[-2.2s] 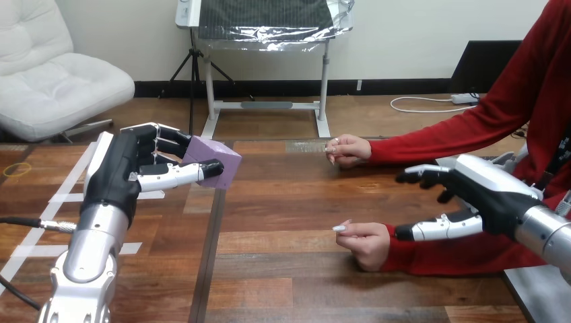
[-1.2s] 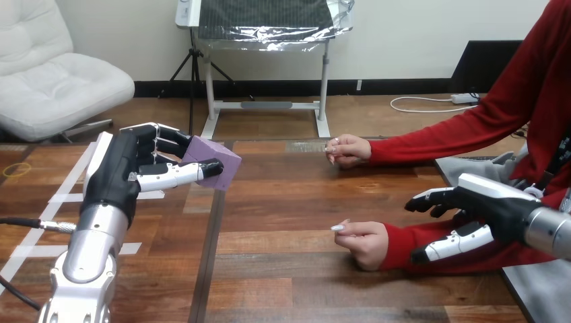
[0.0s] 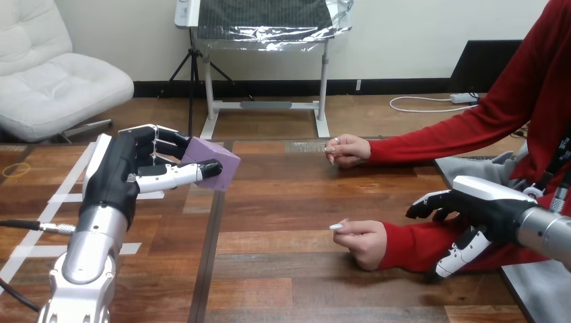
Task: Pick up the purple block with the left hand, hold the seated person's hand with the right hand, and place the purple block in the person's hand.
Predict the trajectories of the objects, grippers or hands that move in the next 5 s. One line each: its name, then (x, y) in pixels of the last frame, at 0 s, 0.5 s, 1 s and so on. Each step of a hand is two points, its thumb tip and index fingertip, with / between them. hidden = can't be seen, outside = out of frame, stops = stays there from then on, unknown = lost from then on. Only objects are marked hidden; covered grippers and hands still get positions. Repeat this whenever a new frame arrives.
right robot hand: (427, 278)/(406, 215) (424, 284)/(404, 220) (421, 292)/(401, 225) (412, 287)/(394, 223) (403, 281)/(391, 221) (399, 276)/(394, 219) (397, 271)/(399, 217) (398, 270)/(401, 215) (401, 269)/(404, 214) stops
human hand on the left: (331, 228)/(336, 239) (329, 227)/(336, 239) (328, 227)/(335, 238) (327, 227)/(334, 238) (324, 227)/(332, 238) (320, 226)/(328, 238) (318, 223)/(325, 236) (320, 216)/(327, 231) (323, 215)/(328, 229) stops

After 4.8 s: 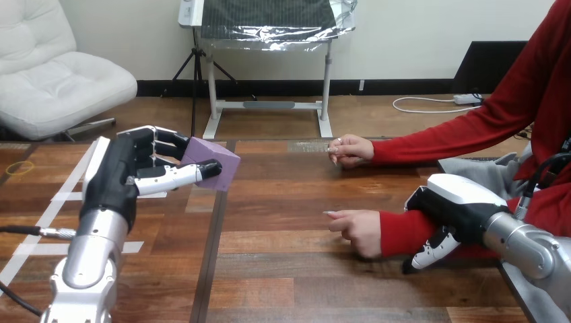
purple block: (211, 163) (216, 170) (227, 174) (249, 174) (264, 172) (272, 171) (281, 170) (291, 170) stops
left robot hand: (221, 168)/(197, 145) (226, 175)/(202, 153) (236, 178)/(214, 156) (258, 177)/(236, 157) (273, 174)/(252, 154) (281, 173)/(260, 154) (291, 170)/(270, 153) (302, 172)/(282, 154) stops
right robot hand: (404, 269)/(406, 212) (403, 264)/(405, 207) (393, 252)/(399, 195) (383, 243)/(390, 185) (376, 239)/(384, 181) (371, 236)/(379, 178) (366, 236)/(375, 177) (360, 235)/(369, 176) (357, 233)/(367, 175) (354, 232)/(365, 173) (352, 230)/(363, 172)
human hand on the left: (324, 213)/(329, 228) (324, 207)/(324, 221) (322, 177)/(301, 211) (314, 159)/(284, 212) (310, 149)/(274, 220) (309, 142)/(270, 218) (303, 138)/(268, 213) (300, 141)/(275, 211) (297, 144)/(278, 207) (294, 148)/(281, 203) (291, 151)/(284, 199)

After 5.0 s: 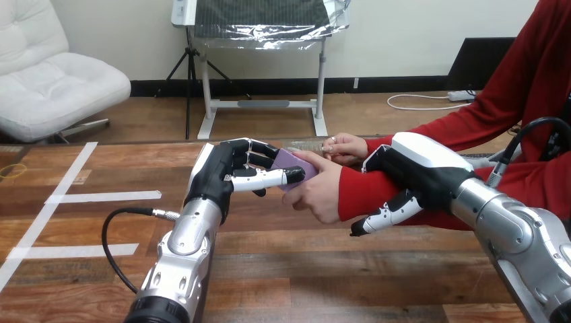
purple block: (294, 171) (295, 170) (297, 168) (298, 169) (297, 175) (296, 182) (294, 190) (293, 196) (301, 204) (312, 212) (322, 218)
left robot hand: (304, 174)/(285, 156) (304, 171)/(285, 151) (304, 169)/(286, 145) (301, 161)/(283, 138) (293, 146)/(276, 130) (284, 134)/(268, 123) (274, 133)/(260, 122) (269, 142)/(257, 131) (261, 149)/(254, 141) (252, 156)/(251, 152) (242, 159)/(247, 158)
right robot hand: (352, 230)/(363, 172) (352, 230)/(364, 172) (352, 229)/(365, 172) (352, 232)/(365, 174) (354, 239)/(365, 179) (354, 245)/(365, 184) (348, 241)/(360, 187) (343, 236)/(349, 185) (344, 223)/(351, 174) (347, 207)/(357, 161) (352, 193)/(360, 148)
human hand on the left: (291, 151)/(284, 199) (292, 149)/(285, 197) (293, 147)/(286, 194) (293, 148)/(286, 195) (292, 155)/(286, 202) (291, 161)/(287, 209) (293, 170)/(291, 220) (294, 176)/(292, 226) (305, 186)/(298, 233) (319, 196)/(307, 241) (331, 204)/(313, 247)

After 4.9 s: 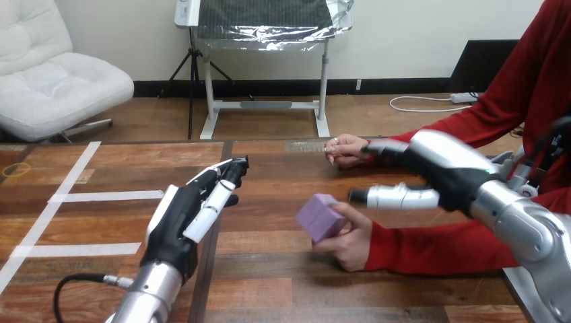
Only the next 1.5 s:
left robot hand: (244, 161)/(248, 161) (234, 151)/(245, 149) (223, 141)/(242, 138) (217, 135)/(240, 131)
right robot hand: (349, 195)/(361, 150) (366, 183)/(356, 142) (383, 171)/(350, 135) (393, 164)/(347, 130)

